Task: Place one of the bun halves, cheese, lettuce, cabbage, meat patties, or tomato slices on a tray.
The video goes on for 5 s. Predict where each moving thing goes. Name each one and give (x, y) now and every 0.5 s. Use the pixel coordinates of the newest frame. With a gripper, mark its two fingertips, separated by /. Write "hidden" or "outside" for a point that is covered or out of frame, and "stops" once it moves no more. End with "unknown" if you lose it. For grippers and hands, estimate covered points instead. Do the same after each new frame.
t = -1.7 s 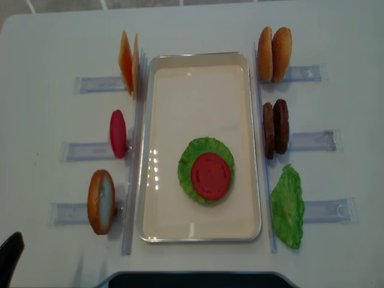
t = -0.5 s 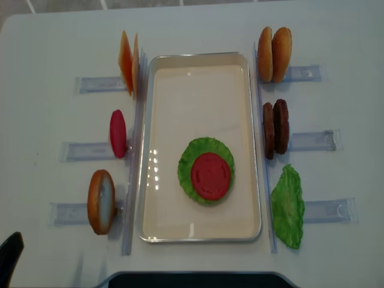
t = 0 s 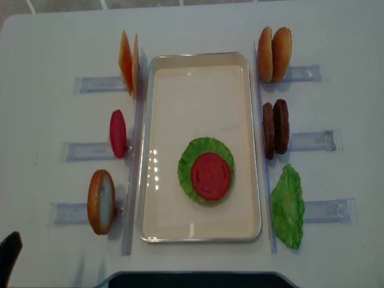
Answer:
left gripper: (17, 232)/(0, 236) (15, 232)/(0, 235) (14, 232)/(0, 235) (13, 231)/(0, 234) (11, 231)/(0, 233) (8, 230)/(0, 231) stops
right gripper: outside outside outside outside (359, 130)/(383, 133) (352, 118)/(383, 120) (326, 115)/(365, 117) (291, 122)/(337, 123) (257, 129)/(309, 128) (244, 132)/(298, 130) (245, 132)/(296, 130)

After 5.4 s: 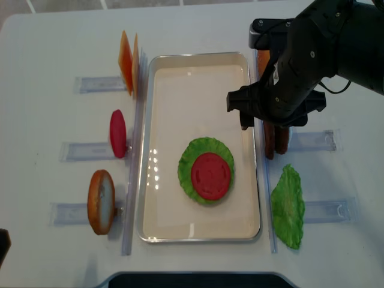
brown meat patty: (269, 131) (269, 131) (269, 131) (270, 128) (261, 120) (224, 134) (184, 150) (183, 169) (197, 169) (199, 169) (200, 171)
right gripper: (244, 129)/(295, 127) (243, 135)/(292, 132) (259, 133)/(282, 130) (266, 127)/(275, 125) (258, 118)/(267, 118) (221, 126)/(229, 129) (184, 143)/(187, 146) (185, 160)/(187, 164) (197, 160)/(200, 164) (203, 160)/(201, 165) (209, 159)/(199, 163)

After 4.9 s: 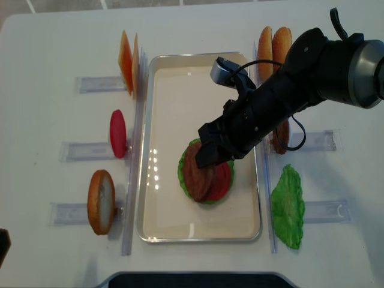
right gripper: (207, 161)/(199, 166) (220, 150)/(200, 152) (258, 118)/(238, 113) (332, 91)/(316, 85) outside outside outside outside outside outside outside

